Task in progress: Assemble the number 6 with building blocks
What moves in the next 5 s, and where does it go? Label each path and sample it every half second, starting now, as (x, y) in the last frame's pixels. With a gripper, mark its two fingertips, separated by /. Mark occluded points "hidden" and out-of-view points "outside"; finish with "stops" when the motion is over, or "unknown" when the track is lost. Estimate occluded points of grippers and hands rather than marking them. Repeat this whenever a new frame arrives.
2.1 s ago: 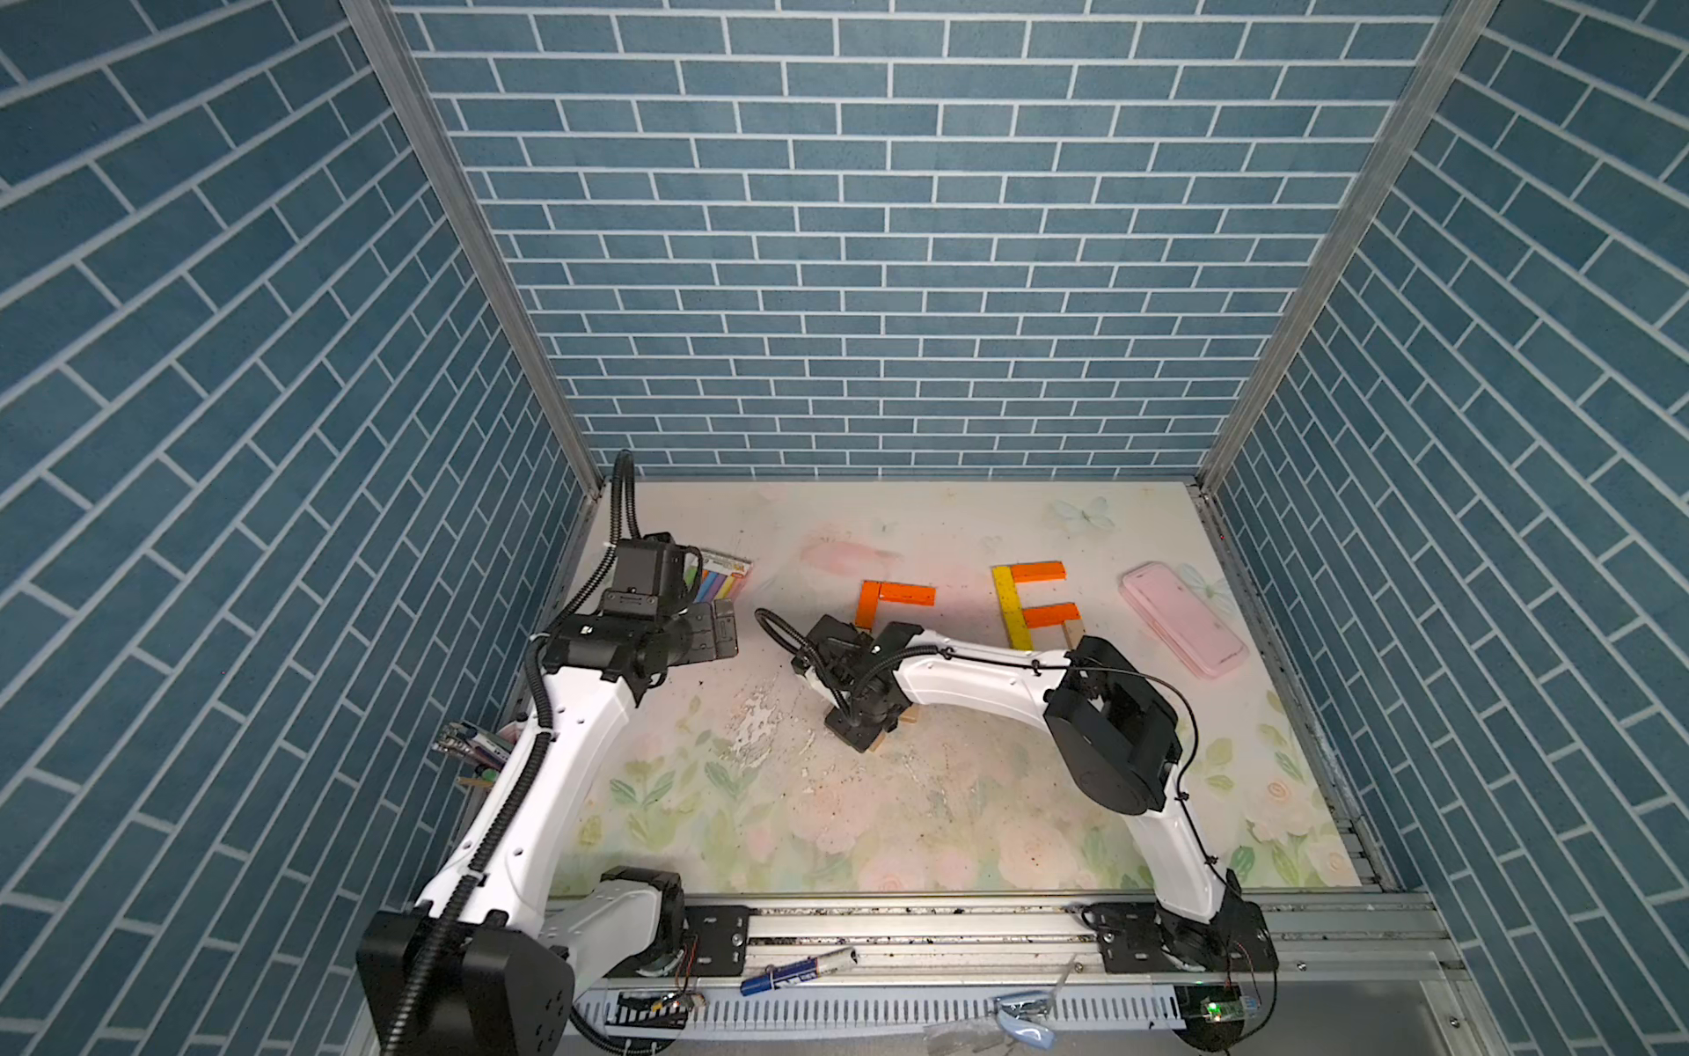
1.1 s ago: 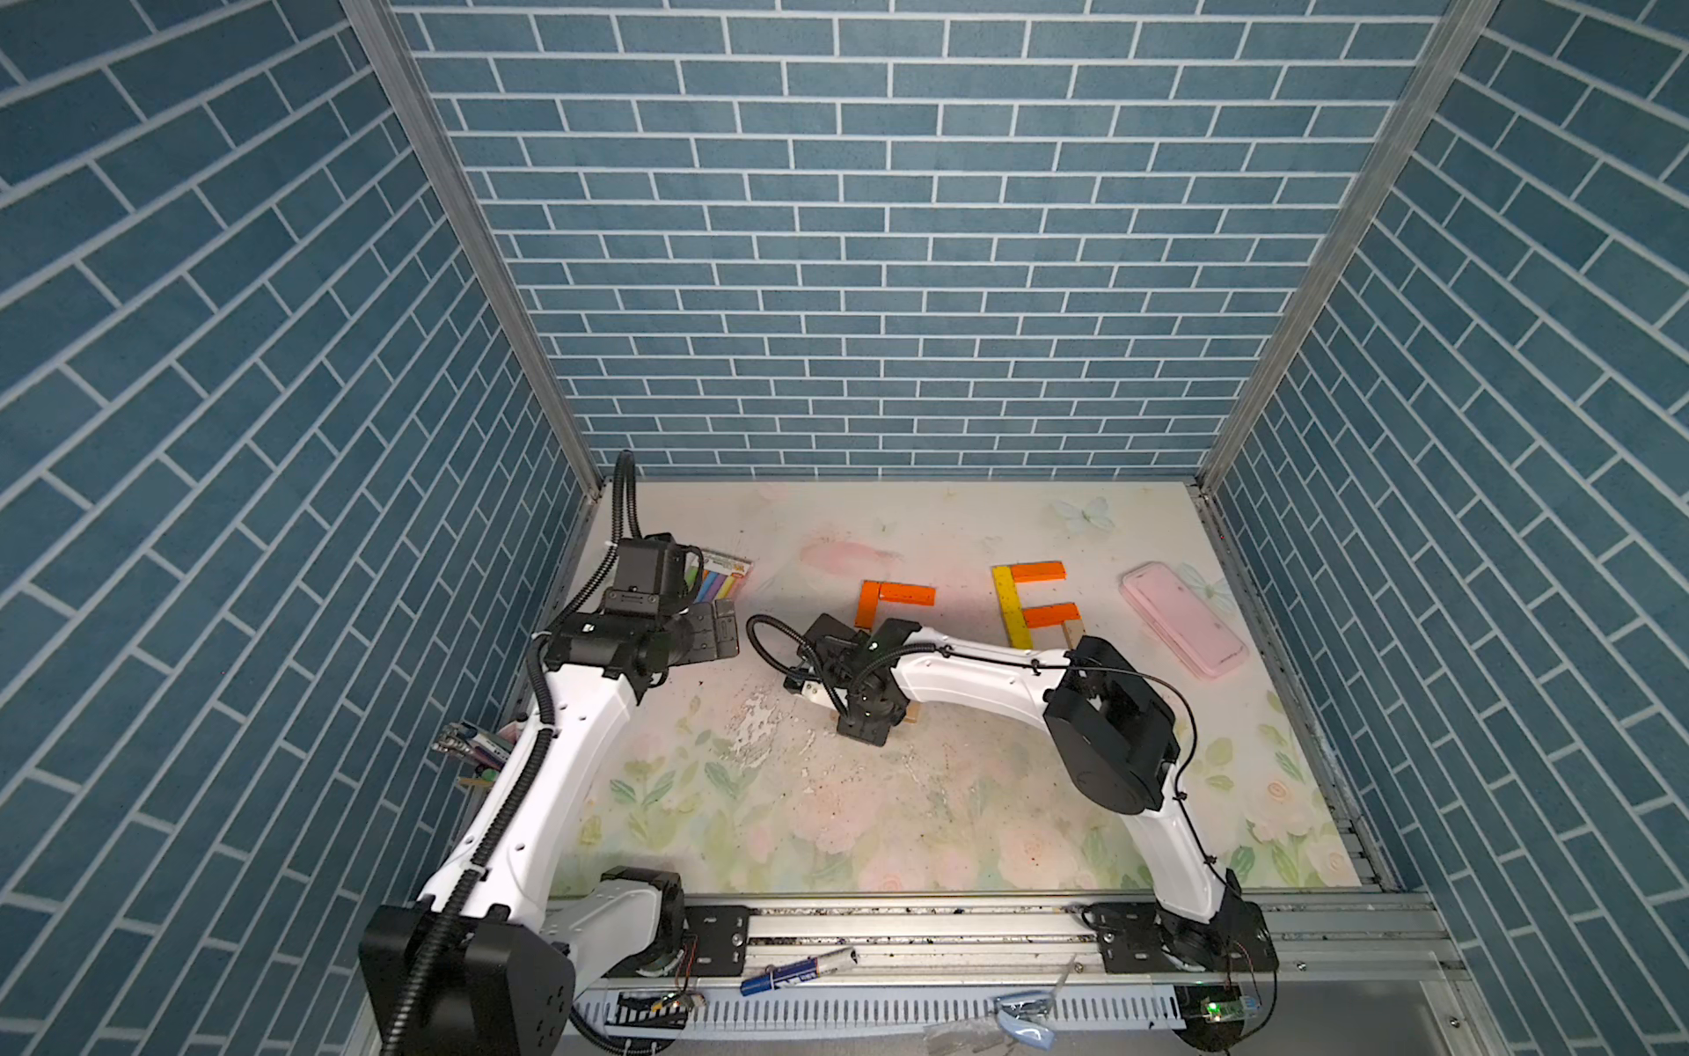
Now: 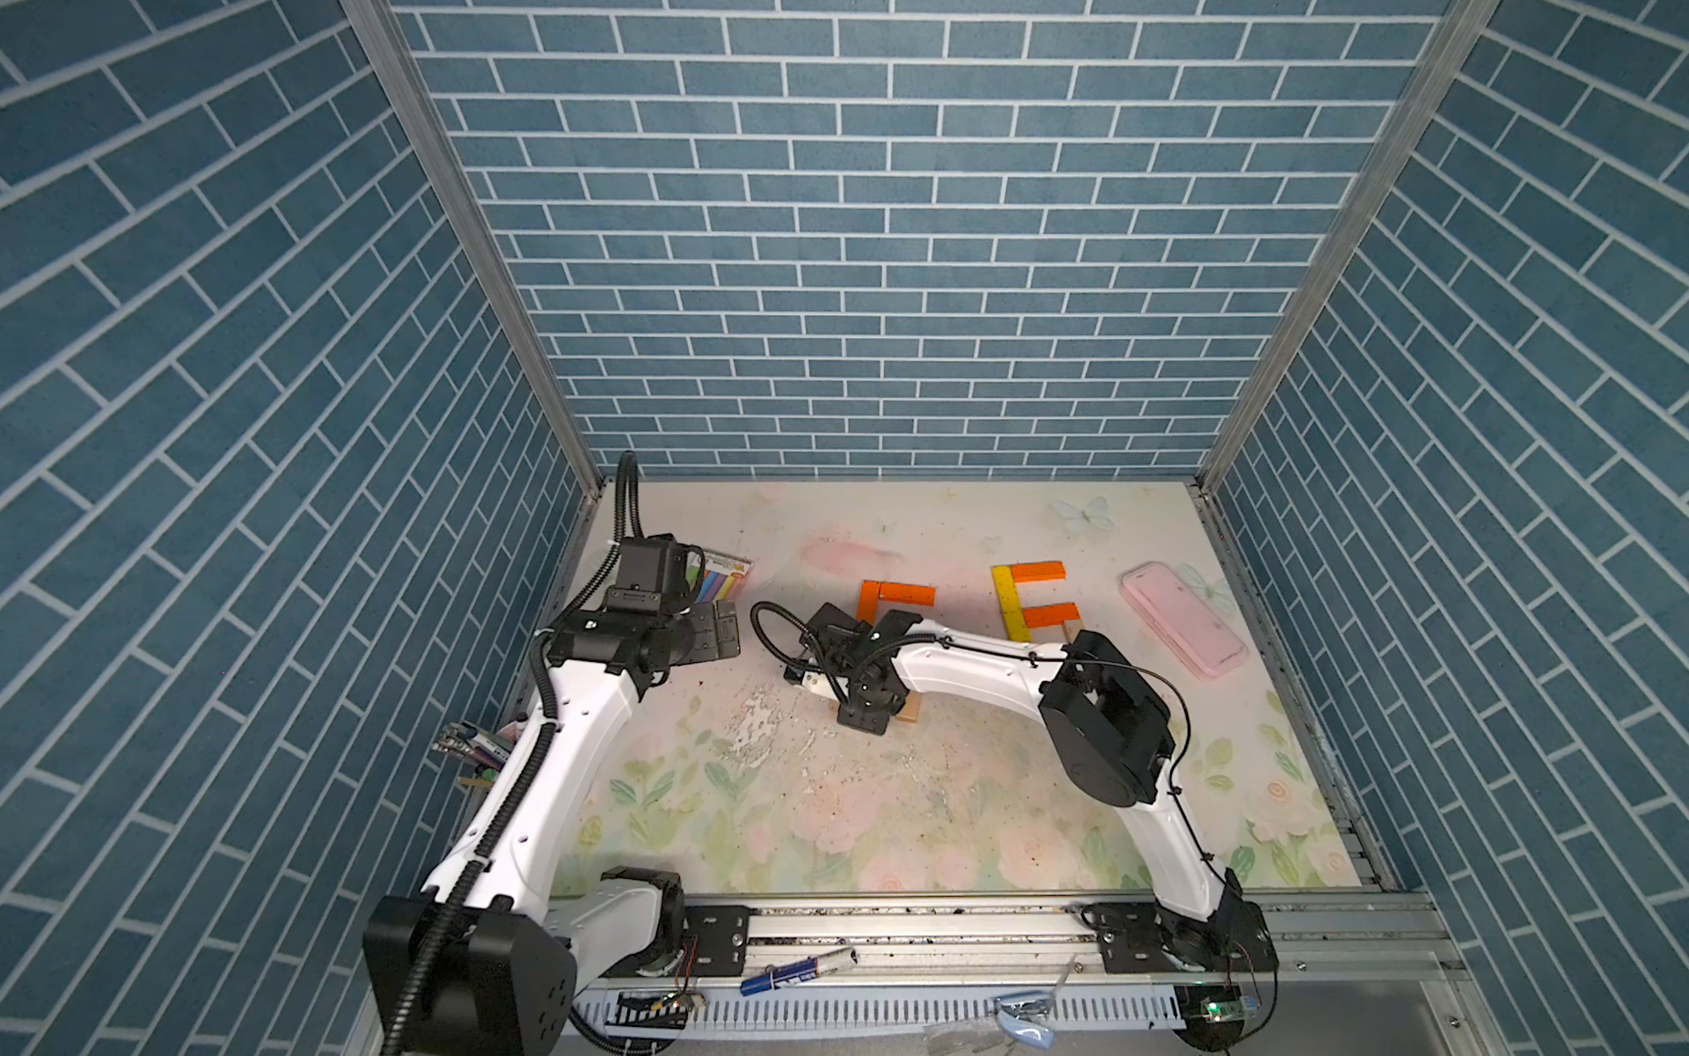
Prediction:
robot's left gripper: (655, 639)/(728, 628) (656, 639)/(729, 628) (665, 648)/(733, 636) (741, 723)/(788, 719) (783, 713)/(835, 721) (812, 706)/(858, 723) (828, 706)/(864, 723) stops
robot's right gripper: (861, 716)/(866, 698) (861, 716)/(867, 689) (872, 664)/(887, 631) (952, 700)/(973, 693) (941, 698)/(964, 694) (950, 694)/(973, 689) (950, 689)/(972, 683) (950, 688)/(973, 683) (949, 692)/(971, 688) (940, 705)/(962, 702) (930, 708)/(950, 706)

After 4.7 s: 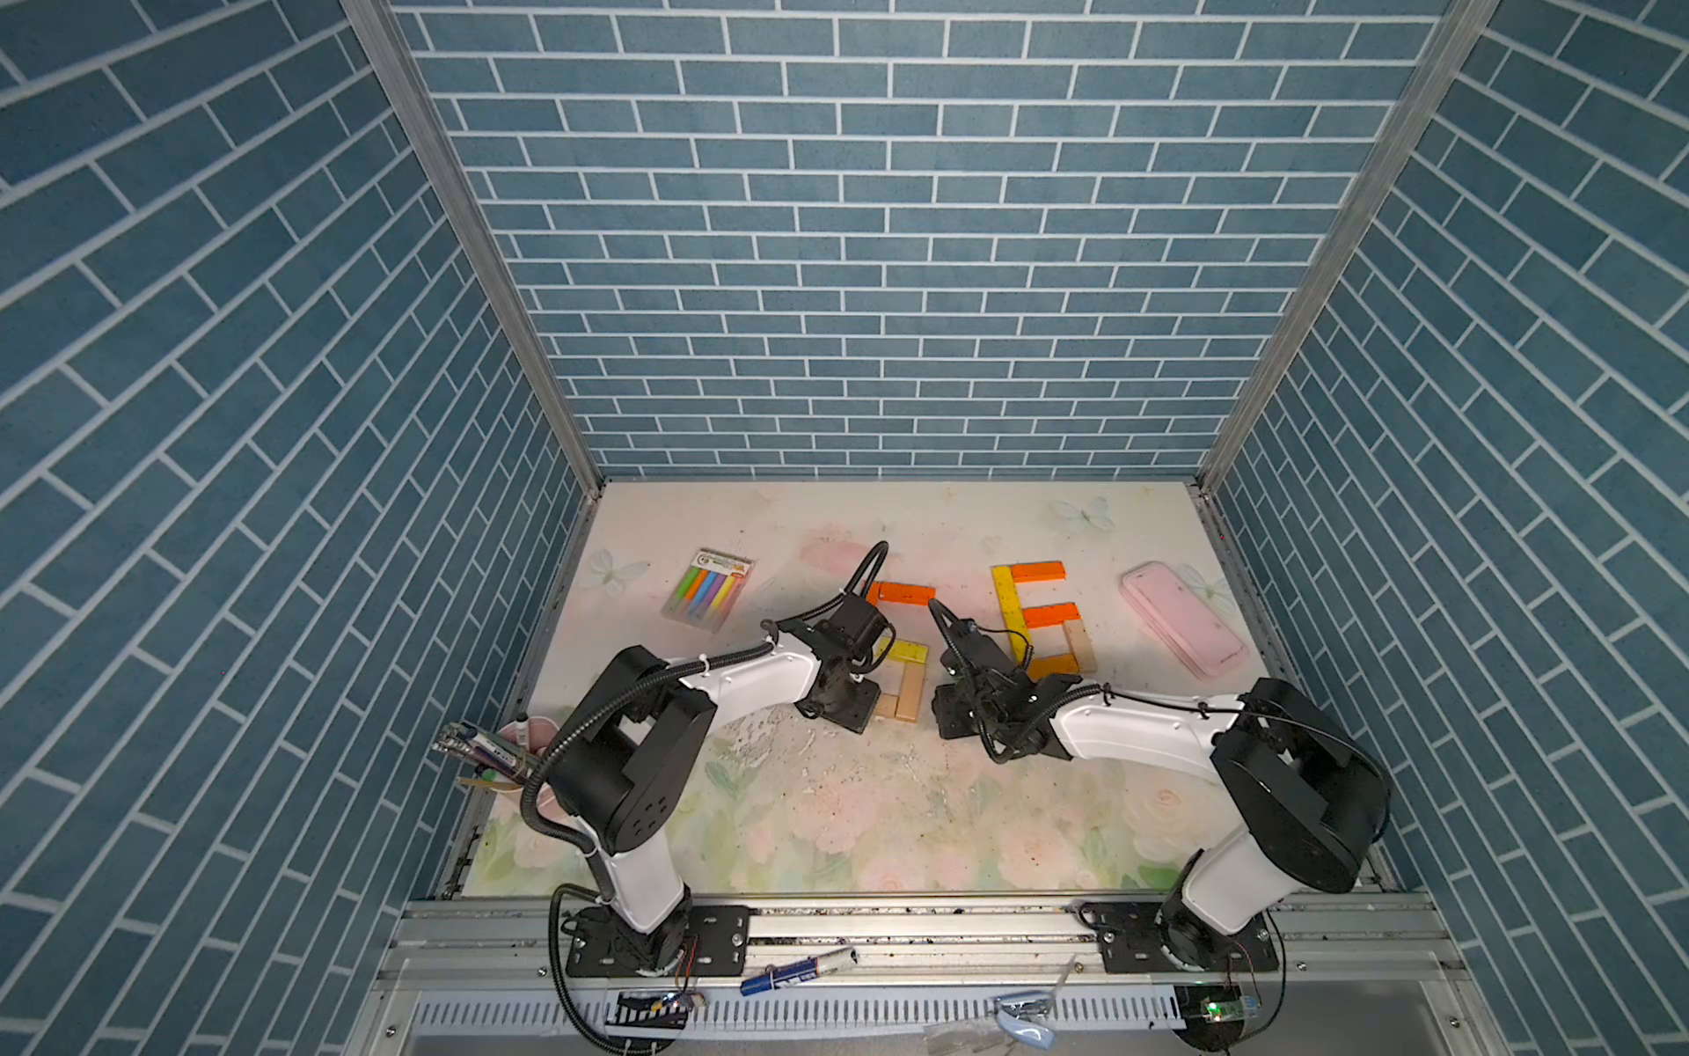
robot's left gripper: (834, 704)/(865, 718) (831, 703)/(864, 717) (814, 658)/(857, 669) (803, 688)/(842, 696) (833, 728)/(868, 735) (844, 716)/(877, 722) (848, 711)/(878, 716) (841, 699)/(874, 706) (816, 702)/(851, 707) (807, 699)/(846, 704) (795, 695)/(835, 697)
robot's right gripper: (934, 705)/(956, 703) (928, 702)/(948, 700) (942, 675)/(963, 675) (942, 667)/(962, 667) (949, 668)/(969, 668) (950, 668)/(971, 669) (951, 668)/(972, 669) (951, 669)/(971, 669) (943, 672)/(963, 672) (922, 728)/(953, 718) (910, 740)/(943, 726)

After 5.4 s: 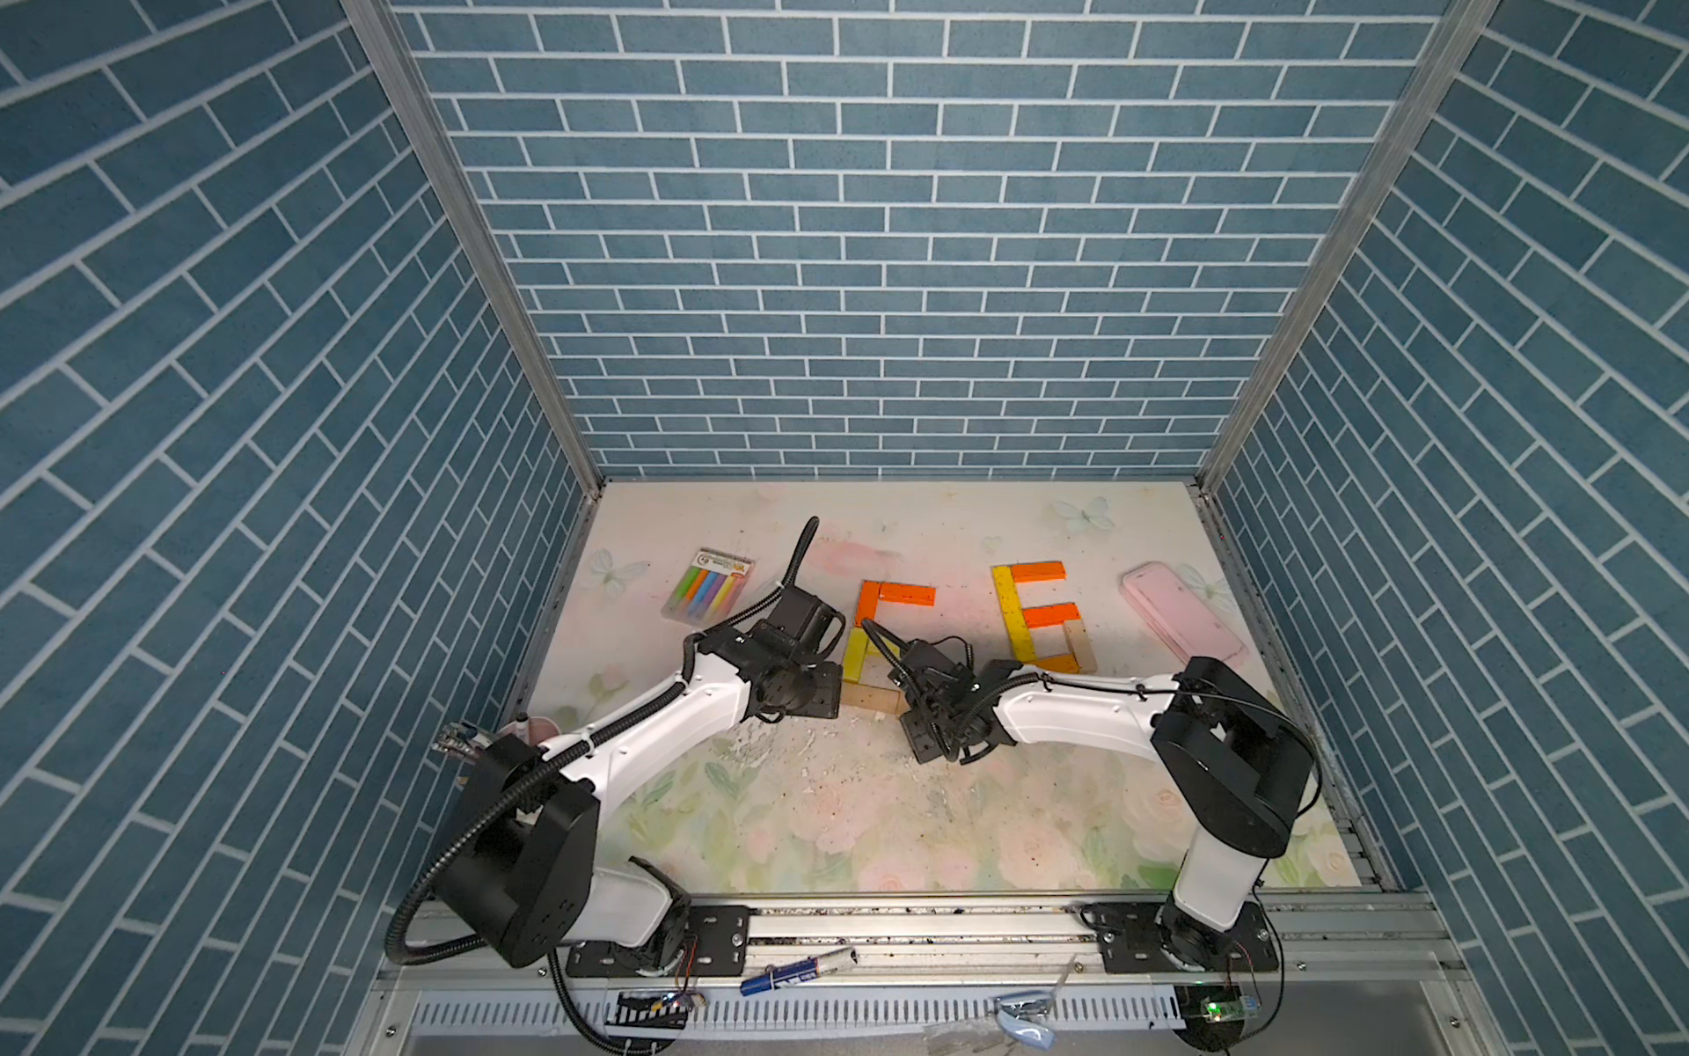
robot's left gripper: (796, 694)/(836, 697) (789, 695)/(829, 697) (787, 694)/(828, 696) (790, 695)/(829, 696) (790, 695)/(830, 696) (789, 696)/(831, 697) (785, 696)/(830, 698) (782, 695)/(829, 697) (781, 695)/(828, 696) (769, 657)/(831, 663) (677, 611)/(747, 619)
robot's right gripper: (912, 739)/(943, 725) (907, 733)/(935, 718) (909, 728)/(931, 716) (913, 724)/(934, 713) (914, 722)/(935, 711) (952, 670)/(975, 664) (945, 662)/(967, 657) (937, 665)/(967, 660) (932, 662)/(966, 656) (955, 618)/(1000, 609) (1144, 623)/(1219, 637)

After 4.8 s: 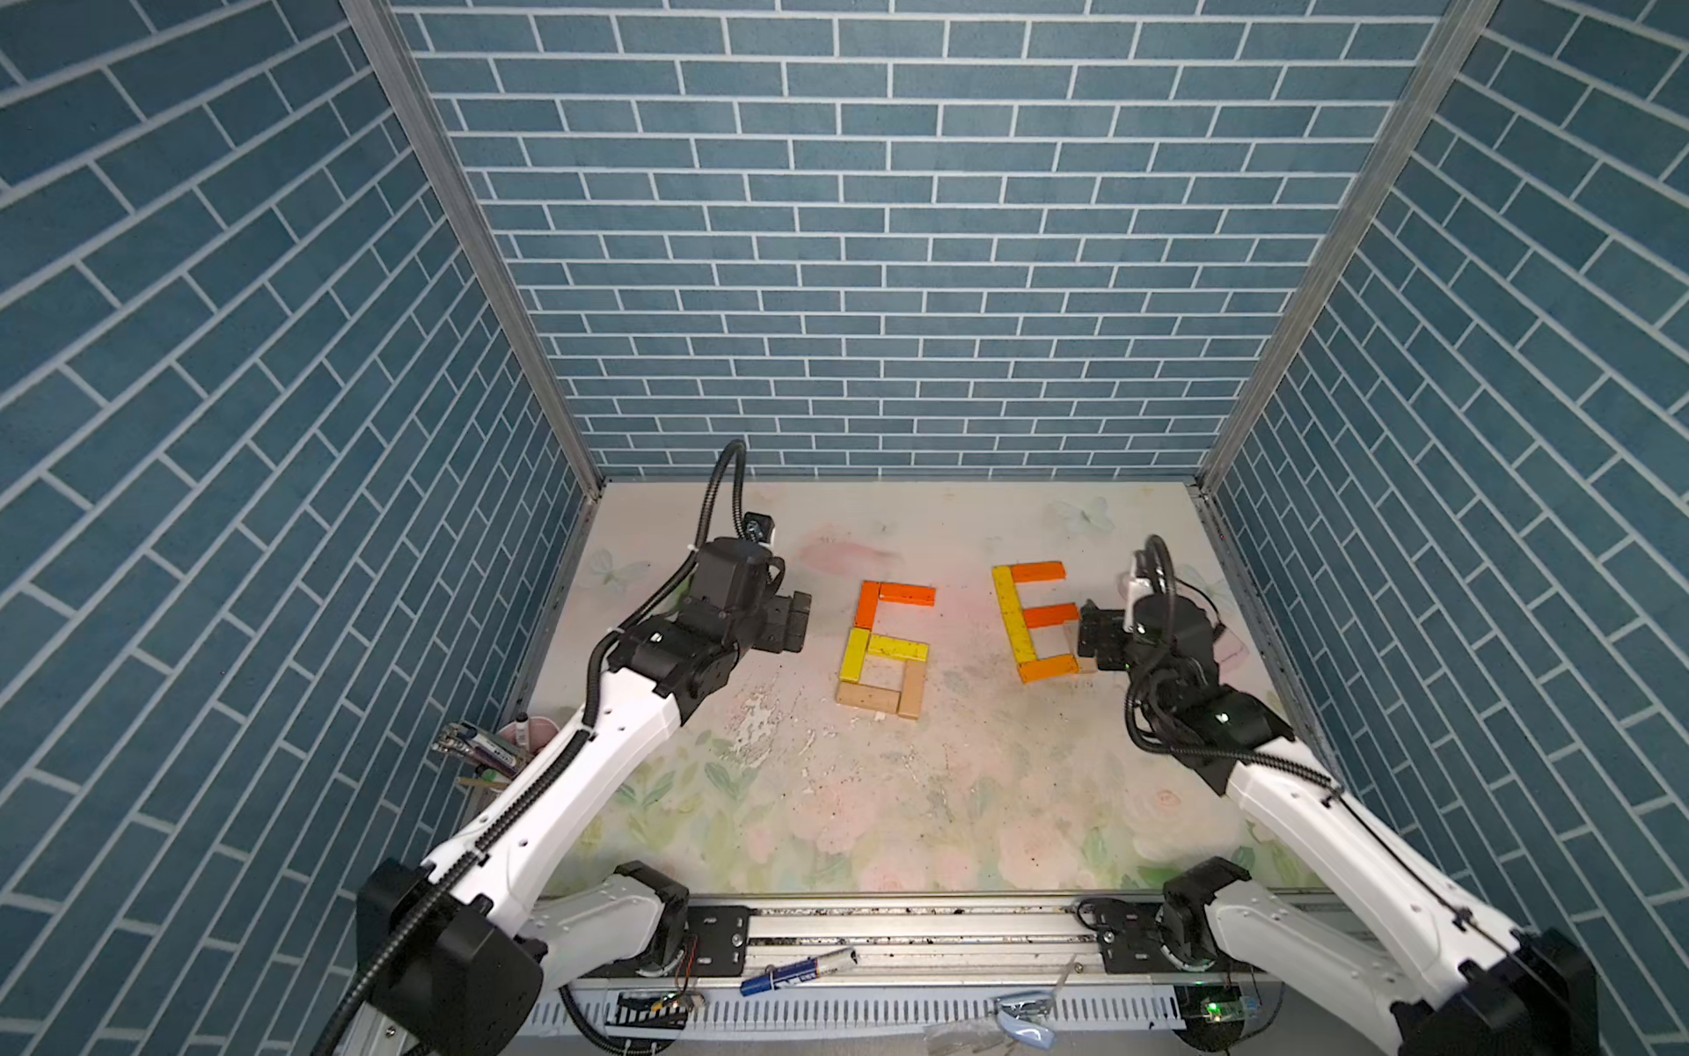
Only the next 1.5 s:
robot's left gripper: (729, 589)/(798, 603) (663, 643)/(728, 648) (665, 625)/(729, 627) (665, 619)/(729, 621)
robot's right gripper: (1088, 604)/(1161, 605) (1156, 633)/(1224, 651) (1141, 619)/(1206, 635) (1139, 623)/(1203, 638)

